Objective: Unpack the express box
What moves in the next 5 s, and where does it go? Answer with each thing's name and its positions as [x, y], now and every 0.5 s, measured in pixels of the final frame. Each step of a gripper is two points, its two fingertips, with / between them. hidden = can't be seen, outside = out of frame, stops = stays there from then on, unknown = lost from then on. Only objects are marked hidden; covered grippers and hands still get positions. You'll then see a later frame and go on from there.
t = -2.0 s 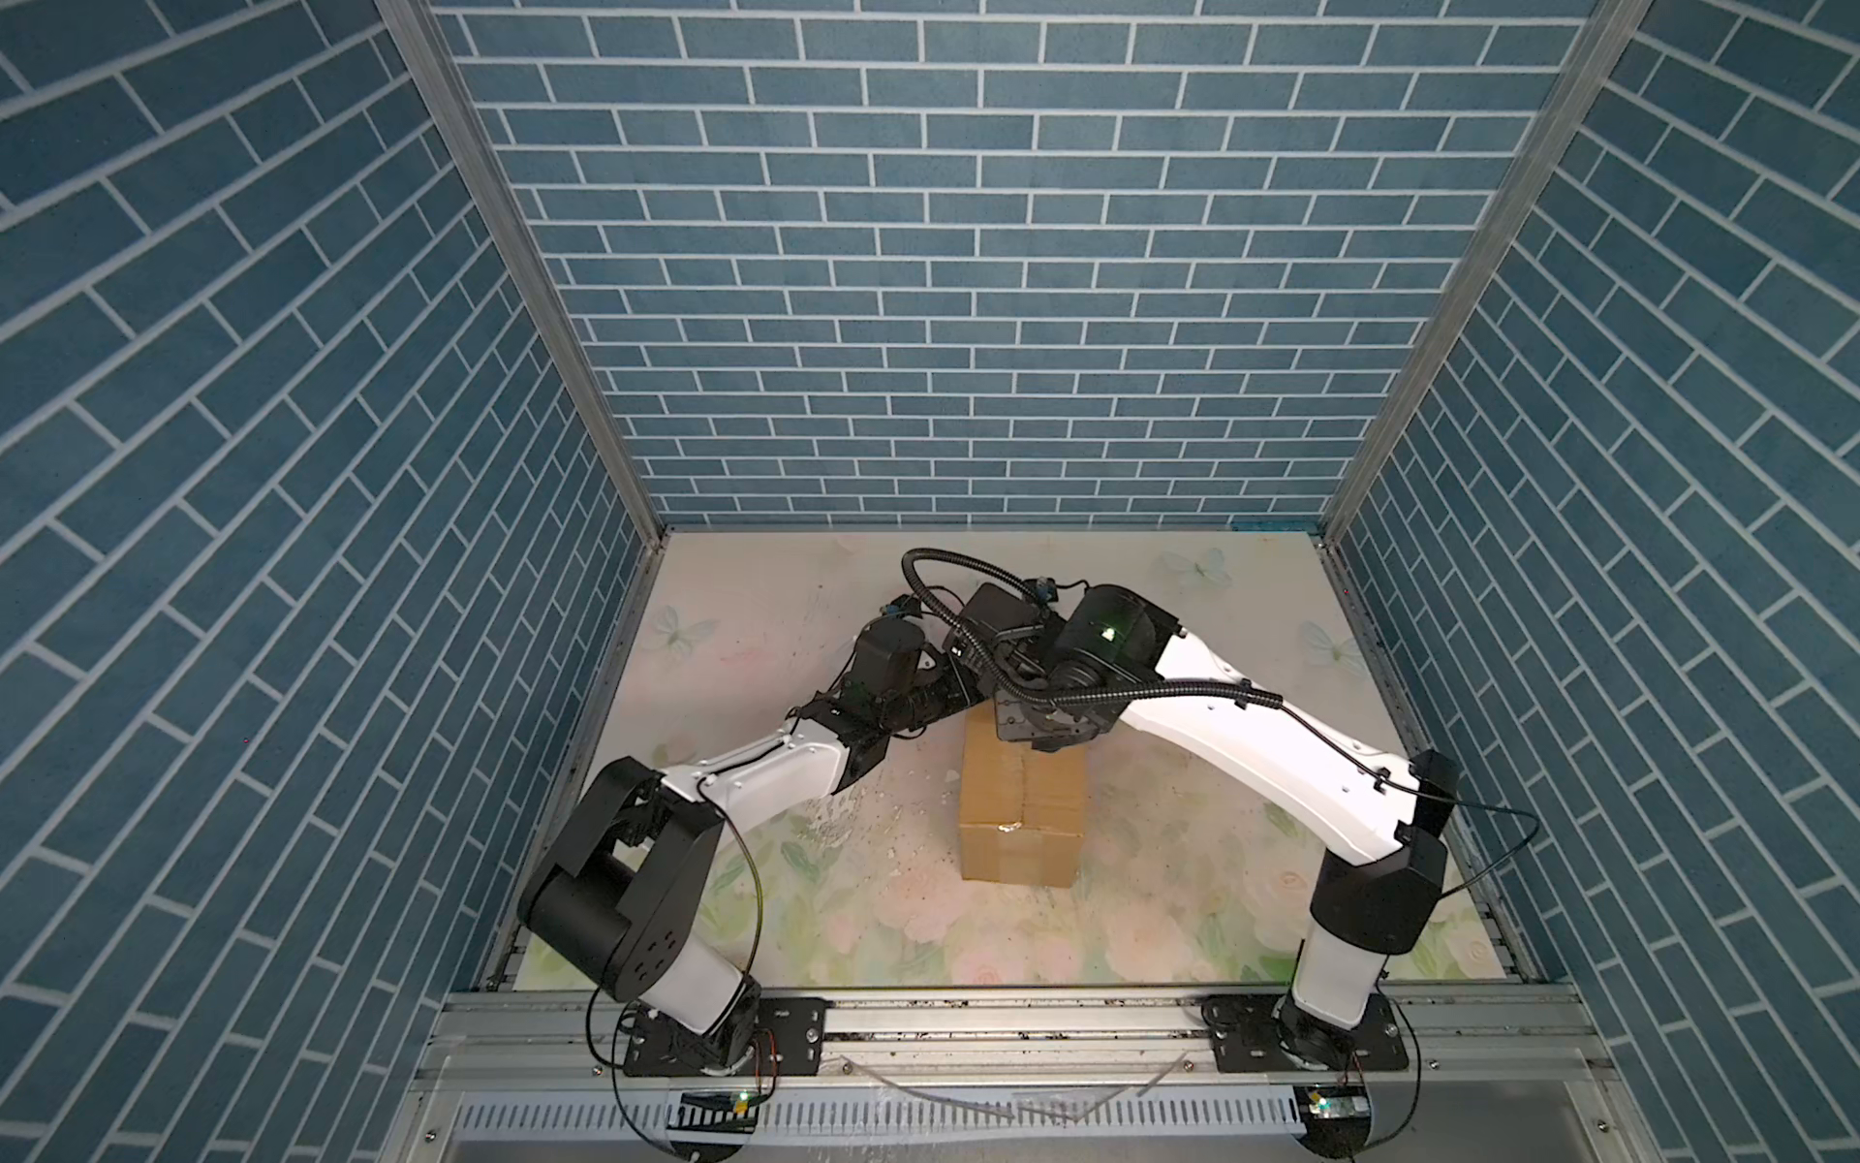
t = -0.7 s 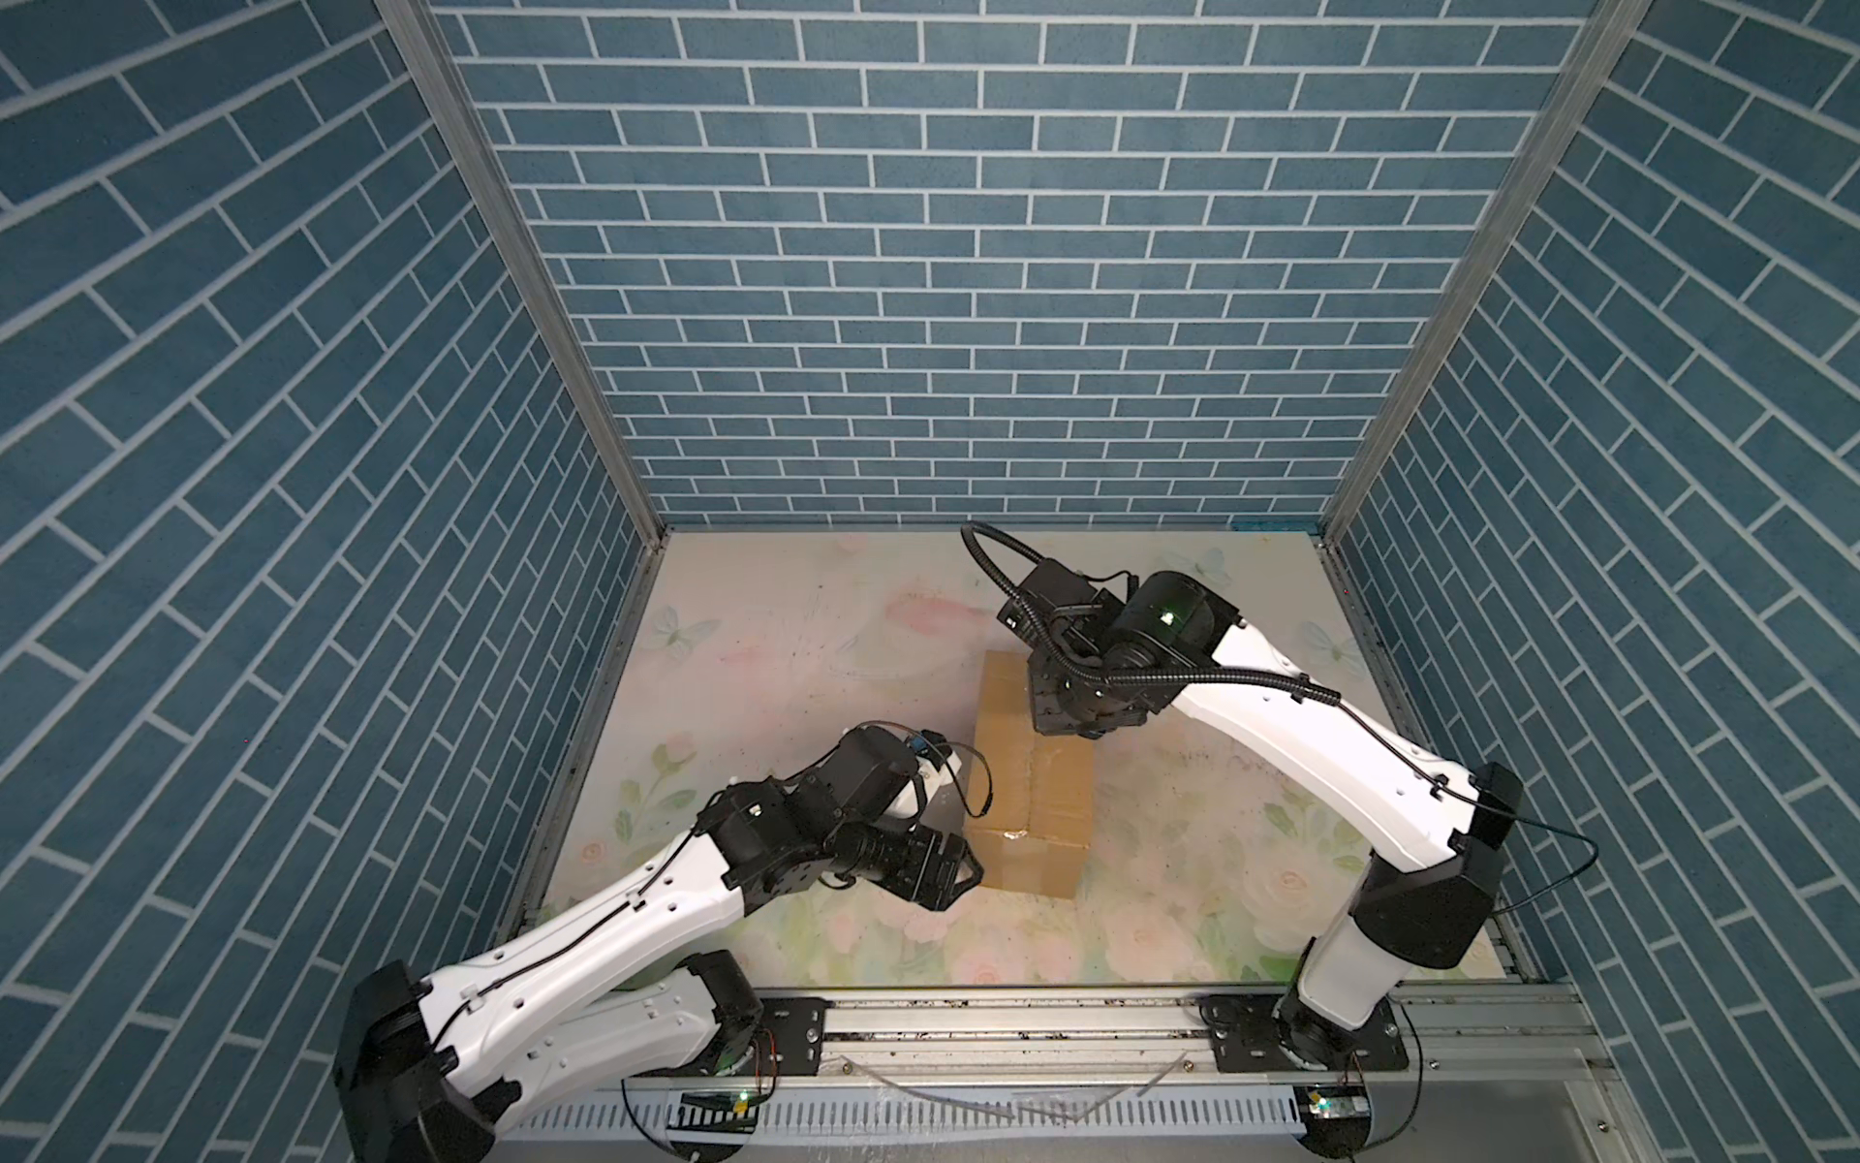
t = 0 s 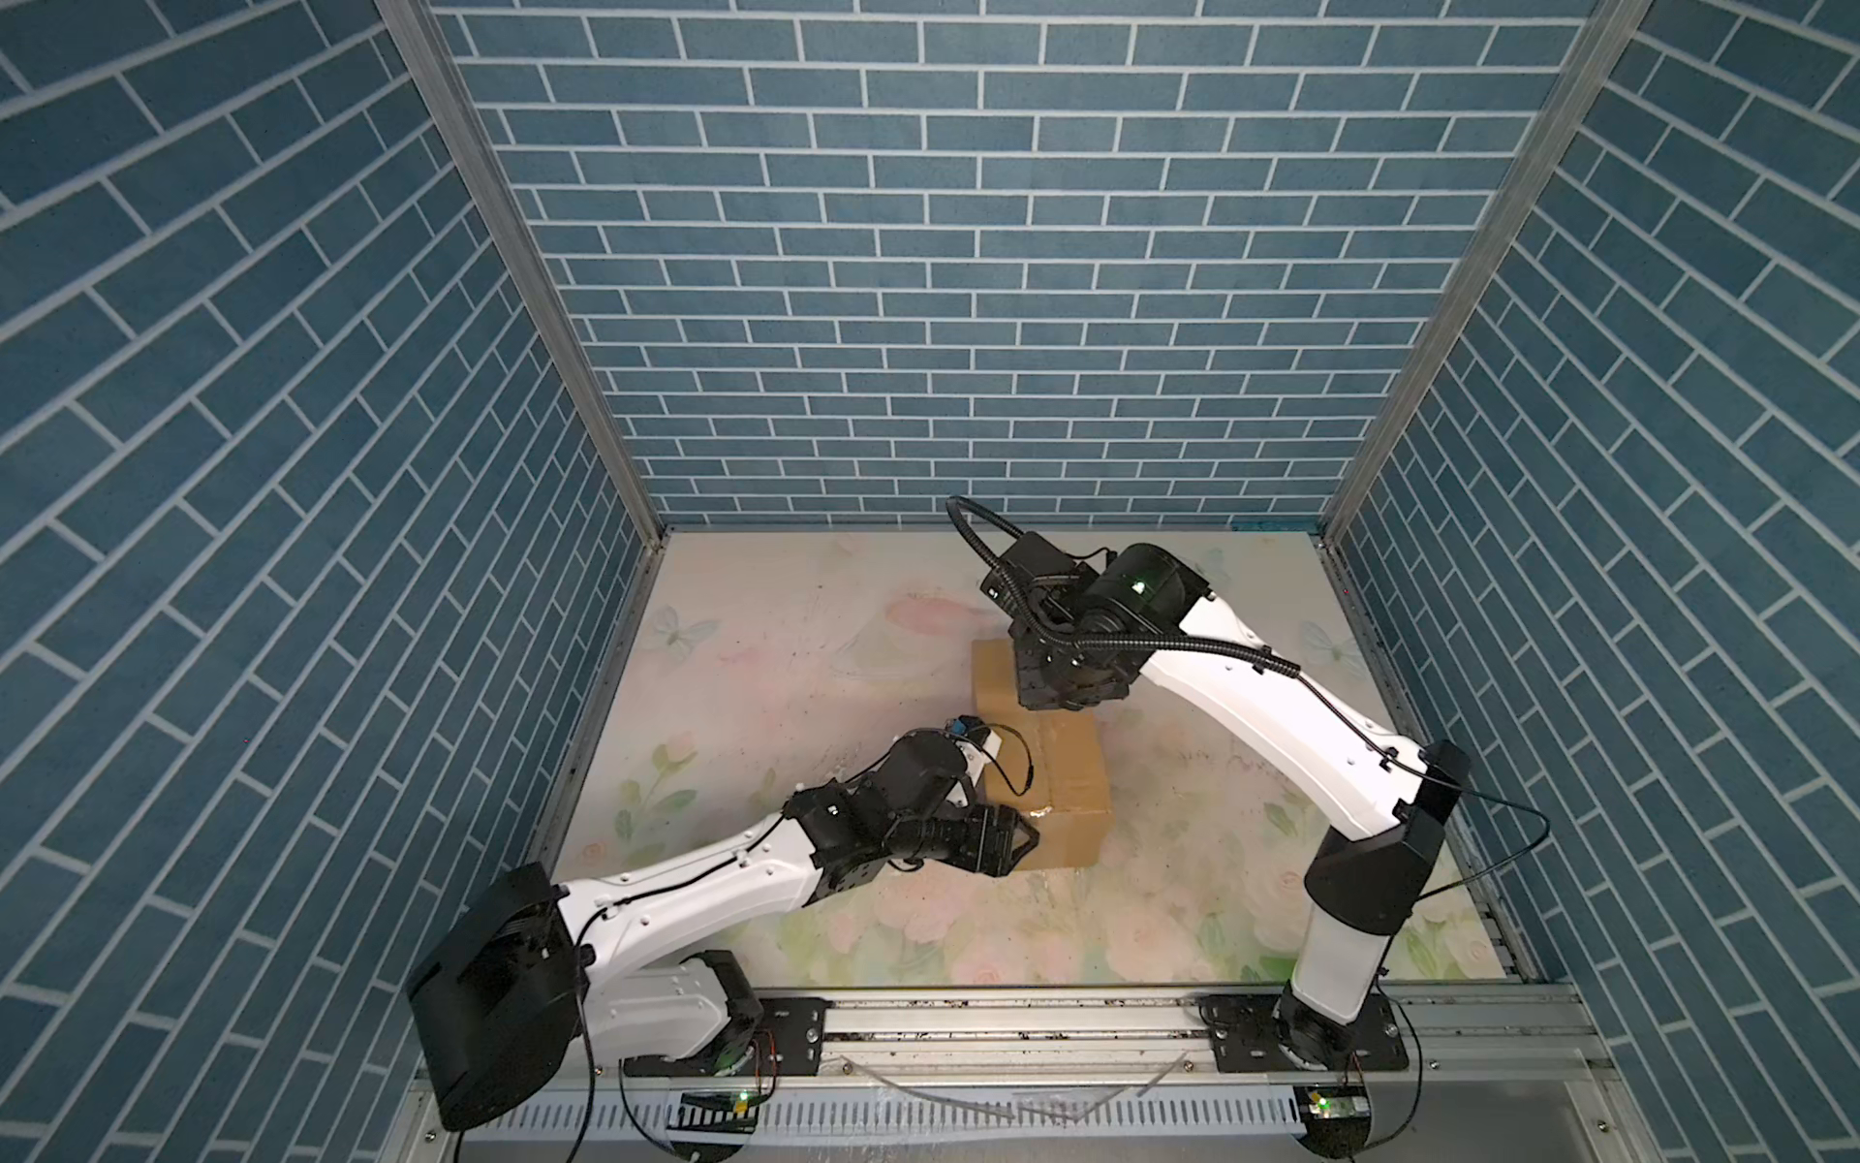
brown cardboard box: [1040, 756] [1049, 731] [1060, 716] [1072, 707] [1064, 715] stops
robot's left gripper: [987, 825]/[1036, 839] [1007, 793]/[1059, 800] [1013, 783]/[1065, 787] [1006, 779]/[1058, 779] [1004, 778]/[1056, 775] [985, 748]/[1041, 748] [959, 731]/[1005, 720] [986, 680]/[1026, 666] stops
robot's right gripper: [1045, 689]/[1055, 688] [1045, 683]/[1055, 682] [1054, 680]/[1065, 679] [1075, 677]/[1085, 676] [1083, 680]/[1093, 679] [1072, 679]/[1081, 677] [1064, 684]/[1074, 682] [1064, 686]/[1073, 684] [1062, 680]/[1072, 677] [1048, 651]/[1057, 649] [1057, 653]/[1067, 650]

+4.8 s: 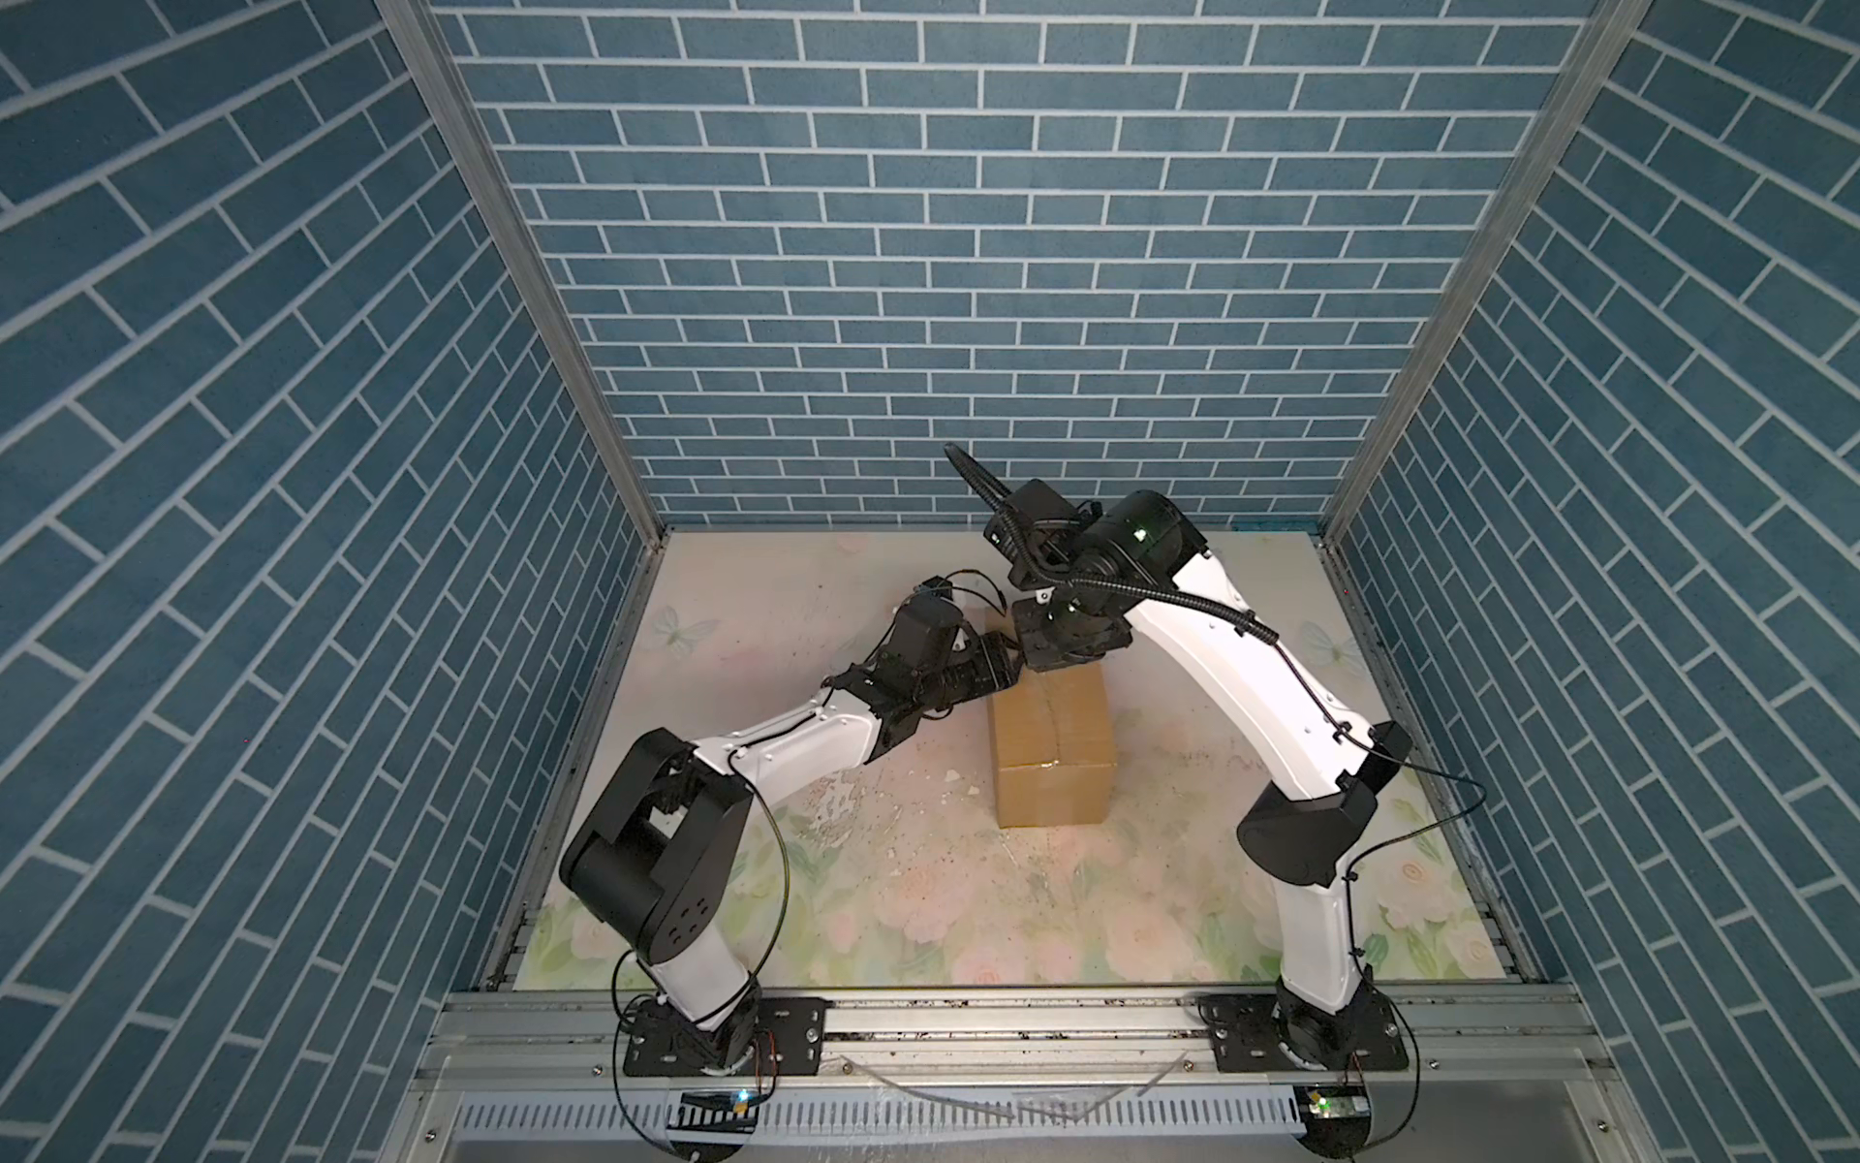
robot's right gripper: [1048, 651]/[1057, 649] [1064, 666]/[1075, 663] [1068, 683]/[1078, 681] [1075, 690]/[1085, 687] stops

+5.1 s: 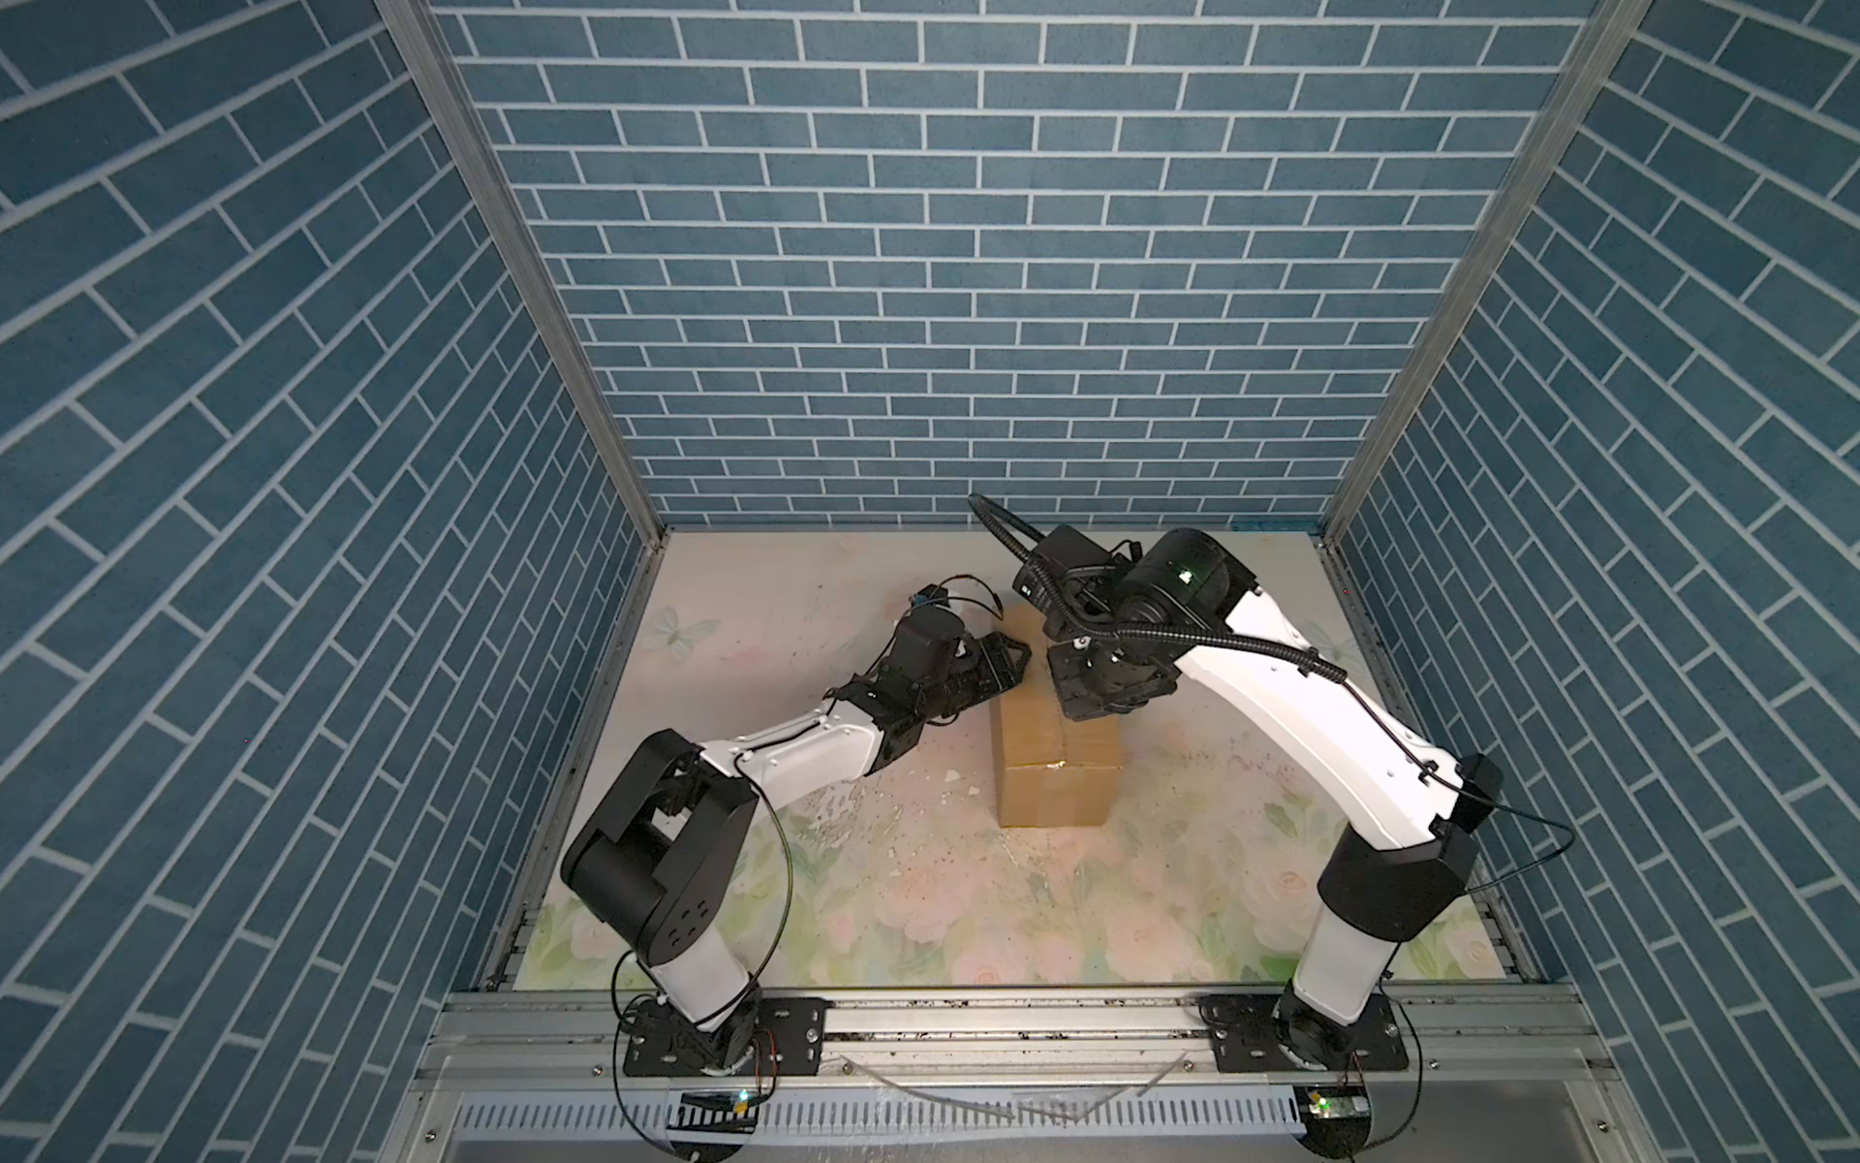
robot's left gripper: [991, 670]/[1028, 652] [992, 670]/[1028, 652] [991, 672]/[1027, 654] [992, 671]/[1027, 653] [991, 671]/[1026, 652] [992, 671]/[1027, 652] [998, 698]/[1039, 682] [1010, 764]/[1049, 754] [1013, 753]/[1051, 738] [1006, 733]/[1044, 714] [976, 745]/[1028, 753]
robot's right gripper: [1088, 696]/[1098, 694] [1085, 692]/[1095, 690] [1080, 702]/[1090, 700] [1079, 708]/[1089, 706] [1079, 713]/[1089, 711] [1082, 716]/[1091, 714] [1084, 717]/[1094, 715] [1085, 718]/[1096, 716] [1091, 718]/[1102, 717] [1092, 725]/[1102, 723] [1096, 733]/[1106, 732]

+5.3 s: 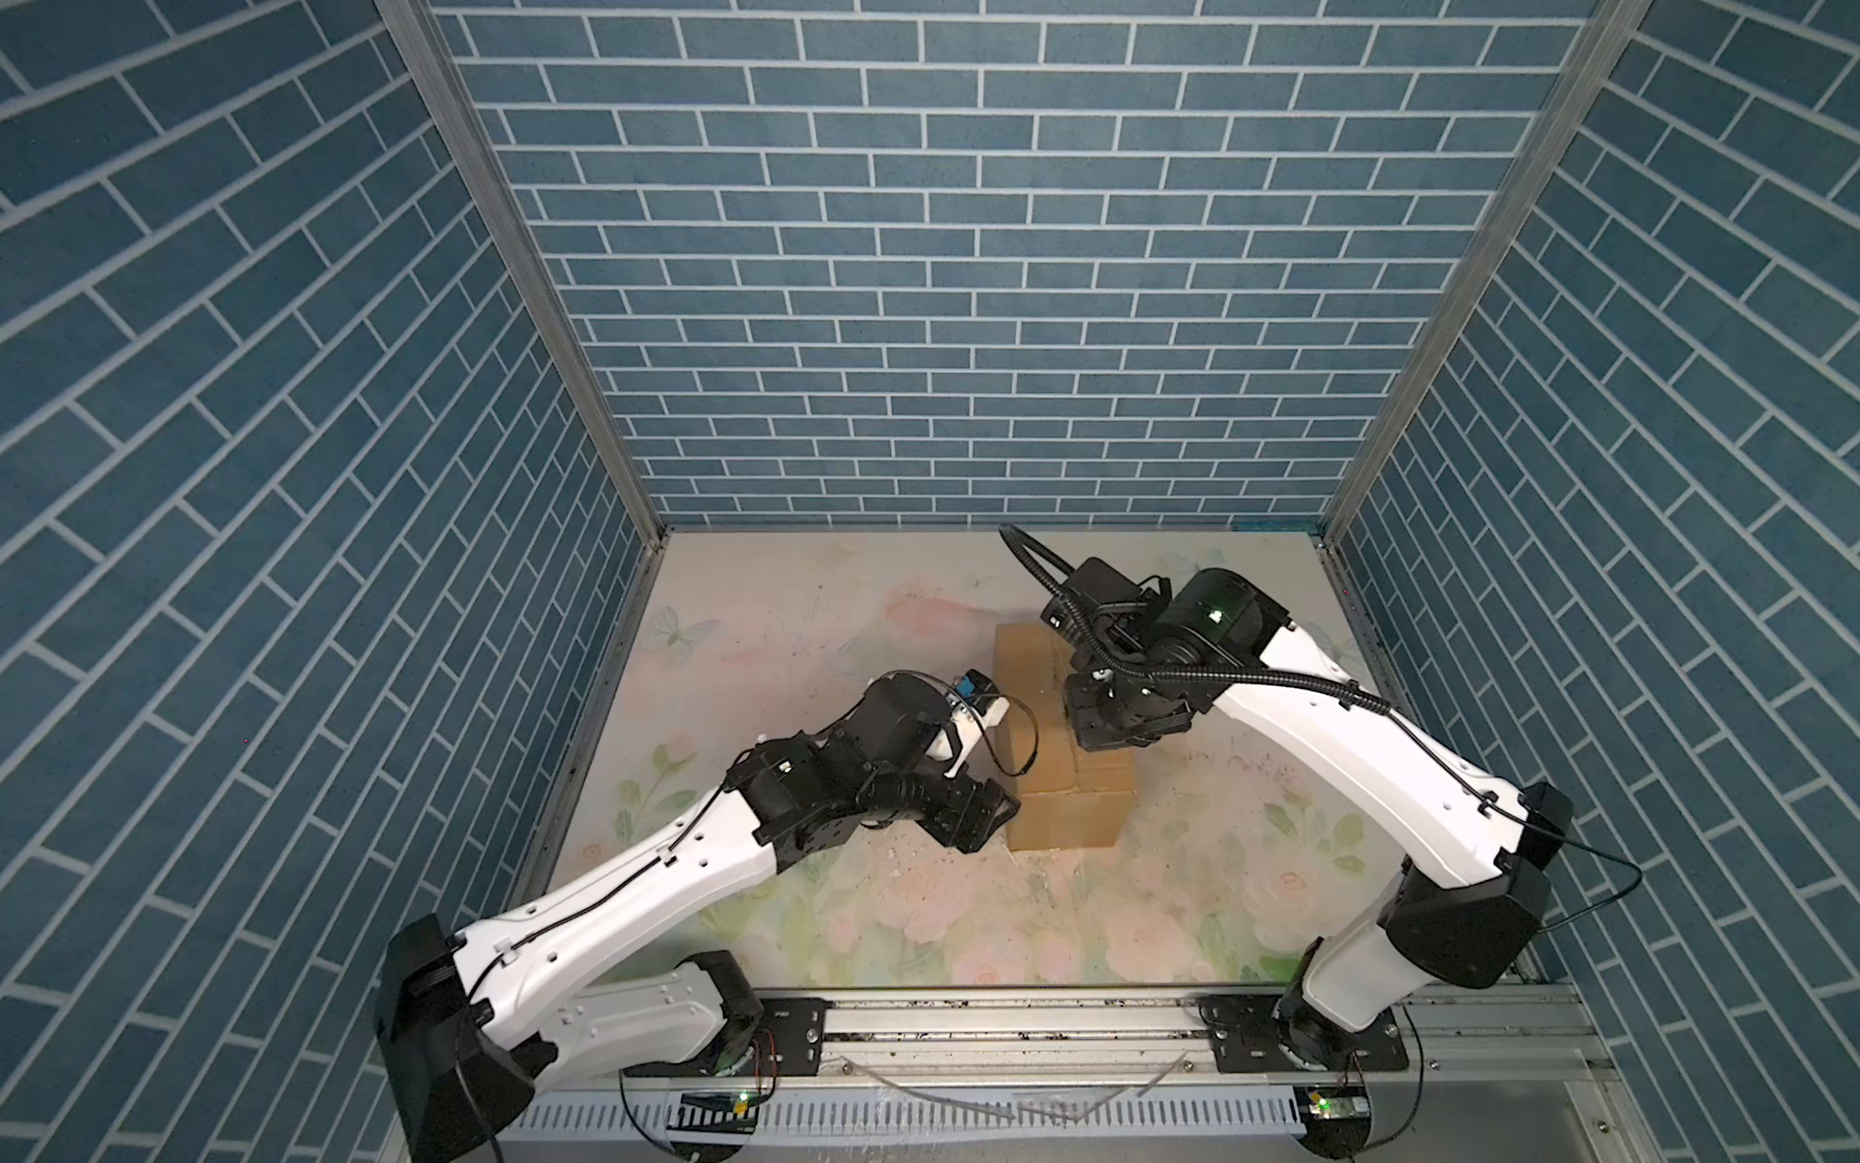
brown cardboard box: [1064, 736] [1064, 736] [1064, 736] [1062, 739] [1059, 744] [1058, 747] [1058, 743] [1058, 737] [1056, 729] [1048, 711] [1042, 701]
robot's left gripper: [971, 773]/[1018, 810] [1000, 787]/[1038, 842] [1020, 765]/[1054, 822] [1031, 760]/[1066, 814] [1043, 749]/[1082, 798] [1019, 773]/[1056, 829] [1023, 763]/[1059, 819] [1035, 751]/[1076, 800] [1037, 740]/[1082, 786] [1029, 720]/[1076, 760] [1021, 708]/[1071, 743]
robot's right gripper: [1097, 734]/[1107, 732] [1097, 734]/[1108, 732] [1098, 734]/[1108, 732] [1101, 735]/[1112, 733] [1100, 736]/[1109, 735] [1093, 744]/[1103, 742] [1092, 743]/[1103, 742] [1099, 734]/[1109, 733] [1100, 726]/[1110, 725] [1096, 752]/[1106, 751] [1101, 778]/[1111, 777]

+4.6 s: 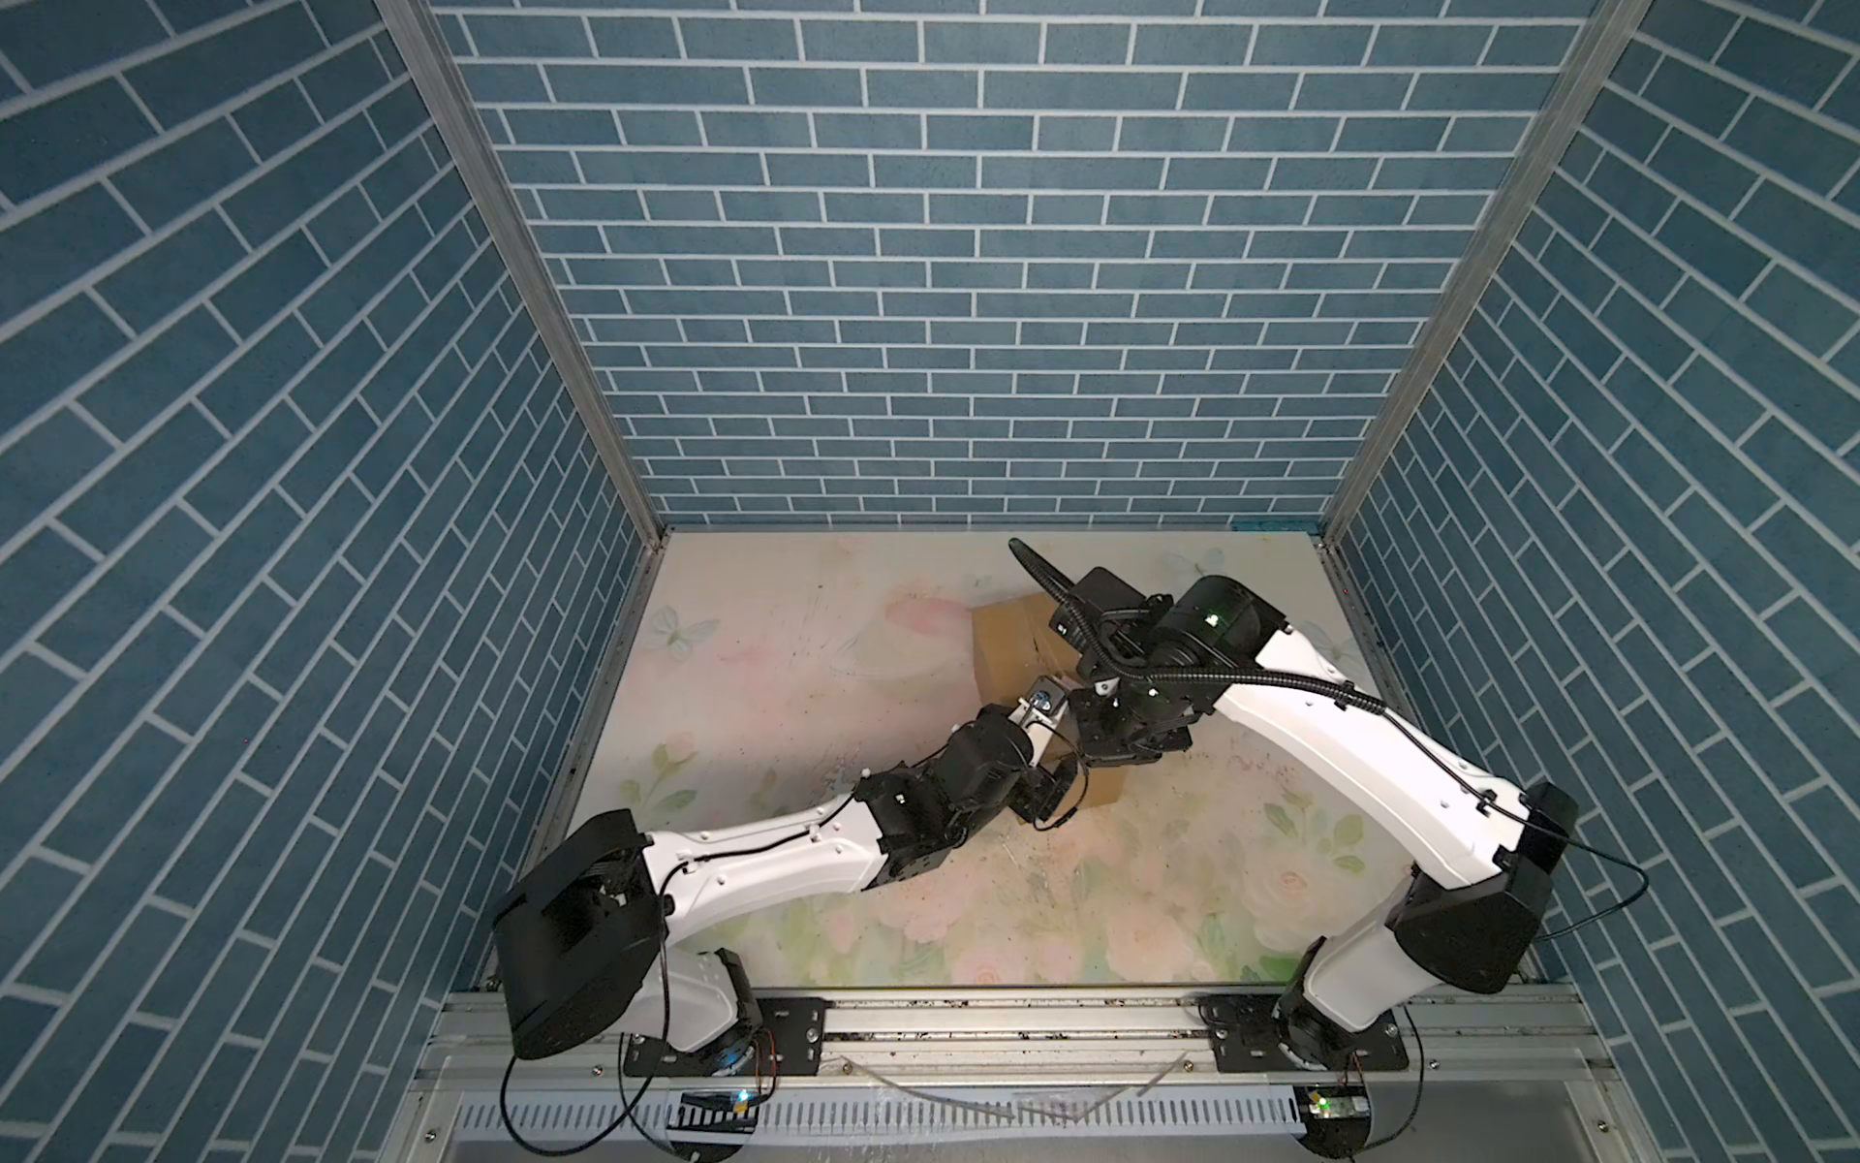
pink utility knife: hidden [1087, 707] [1090, 709] [1104, 724] [1118, 701] [1117, 648] [1101, 613] [1053, 608] [1043, 611] [1097, 612] [1154, 613]
robot's left gripper: [1025, 716]/[1074, 754] [1021, 706]/[1070, 741] [1019, 699]/[1069, 733] [1015, 693]/[1065, 725] [1019, 719]/[1068, 759] [933, 725]/[995, 751] [923, 686]/[980, 680] [935, 635]/[985, 620] stops
robot's right gripper: [1096, 761]/[1105, 760] [1104, 781]/[1113, 780] [1111, 788]/[1121, 787] [1128, 801]/[1138, 800] [1147, 776]/[1157, 775] [1129, 719]/[1138, 719] [1111, 682]/[1119, 683] [1064, 660]/[1071, 660] [1063, 666]/[1070, 666] [1071, 654]/[1078, 653] [1174, 650]/[1182, 650]

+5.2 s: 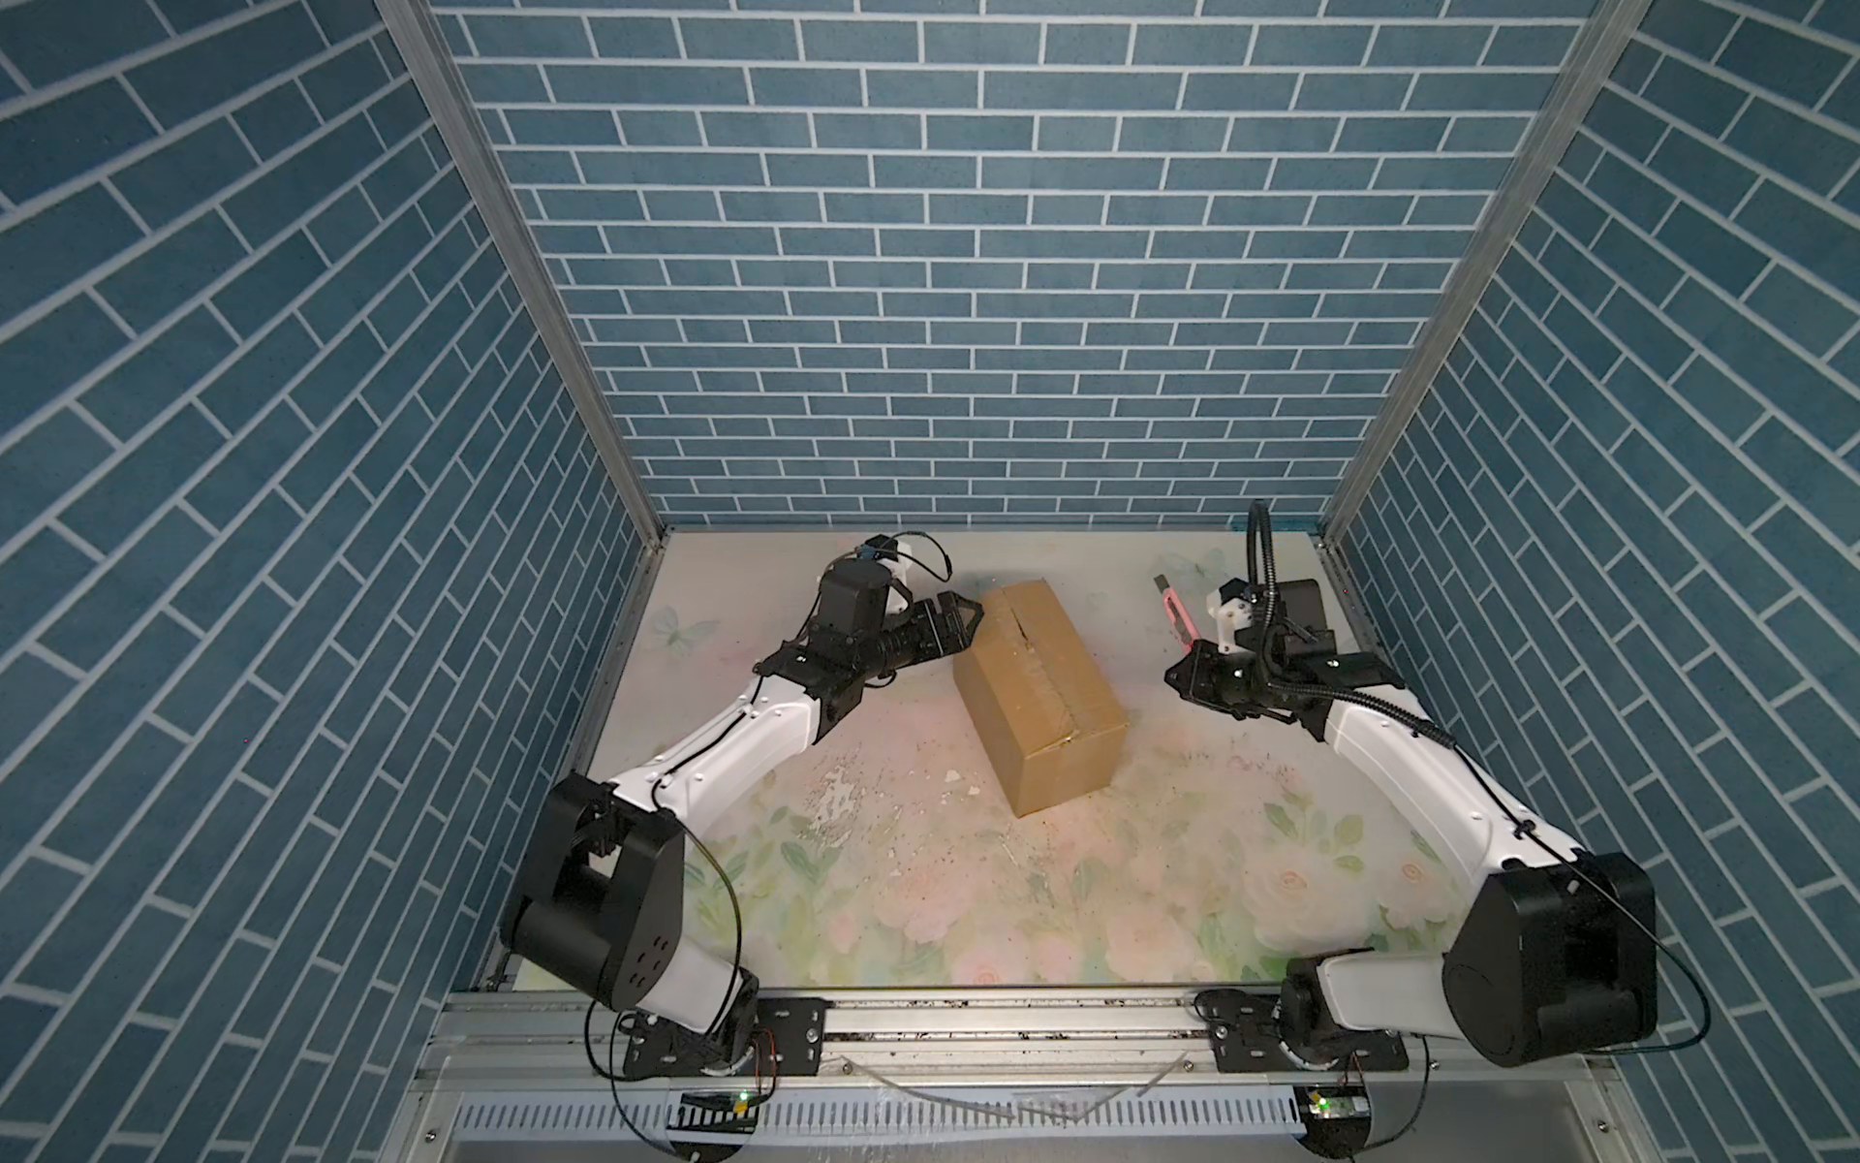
pink utility knife: [1177, 613] [1160, 624] [1145, 636] [1142, 647] [1138, 663] [1133, 670] stops
robot's left gripper: [931, 625]/[980, 610] [927, 633]/[976, 618] [925, 637]/[974, 622] [923, 642]/[973, 628] [922, 645]/[971, 630] [917, 645]/[967, 631] [915, 653]/[965, 639] [933, 645]/[981, 631] [945, 640]/[993, 626] [947, 646]/[998, 635] [961, 647]/[1012, 638]
robot's right gripper: [1167, 675]/[1173, 678] [1142, 669]/[1146, 672] [1131, 688]/[1135, 692] [1129, 698]/[1133, 702] [1126, 708]/[1129, 712] [1123, 711]/[1132, 721] [1128, 722]/[1149, 746] [1157, 738]/[1191, 771] [1107, 680]/[1152, 691] [1057, 658]/[1109, 657] [1047, 671]/[1091, 669]

